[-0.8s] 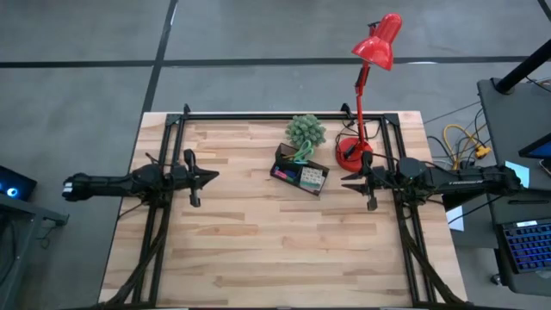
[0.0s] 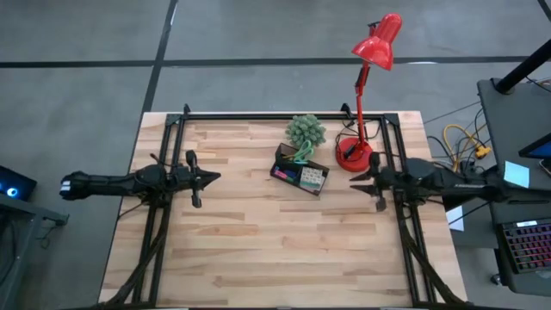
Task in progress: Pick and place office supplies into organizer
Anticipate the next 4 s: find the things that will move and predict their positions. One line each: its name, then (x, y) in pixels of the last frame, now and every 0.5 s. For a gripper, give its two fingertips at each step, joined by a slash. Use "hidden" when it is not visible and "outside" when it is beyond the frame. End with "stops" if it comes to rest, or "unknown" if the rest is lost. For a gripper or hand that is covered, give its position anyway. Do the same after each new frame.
robot's right gripper: (348, 187)/(348, 182) (356, 182)/(356, 178) stops

